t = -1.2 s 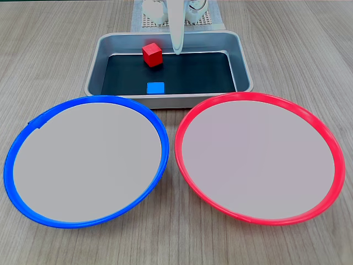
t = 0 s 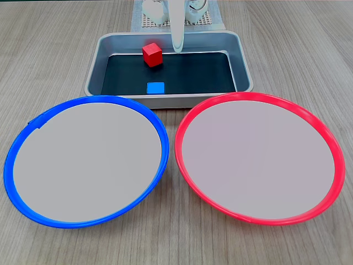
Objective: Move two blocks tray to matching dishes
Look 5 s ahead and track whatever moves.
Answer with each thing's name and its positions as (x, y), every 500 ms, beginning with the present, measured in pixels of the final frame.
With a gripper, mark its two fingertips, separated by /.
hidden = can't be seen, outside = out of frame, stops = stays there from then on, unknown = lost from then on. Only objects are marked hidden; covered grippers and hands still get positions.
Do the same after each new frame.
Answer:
red cube: (152, 55) (152, 55) (151, 56) (188, 66) (254, 133) (274, 172) stops
blue cube: (156, 92) (156, 92) (156, 92) (156, 92) (156, 92) (156, 92) (156, 92) (156, 87) (117, 94) (106, 143) (114, 158)
white robot gripper: (178, 52)/(178, 49) outside (136, 49)/(162, 49) (176, 70)/(201, 68) (219, 96)/(249, 95) (172, 89)/(191, 89) (138, 84)/(164, 85) (142, 86)/(170, 88) (105, 92)/(130, 96) (74, 118)/(109, 124) outside

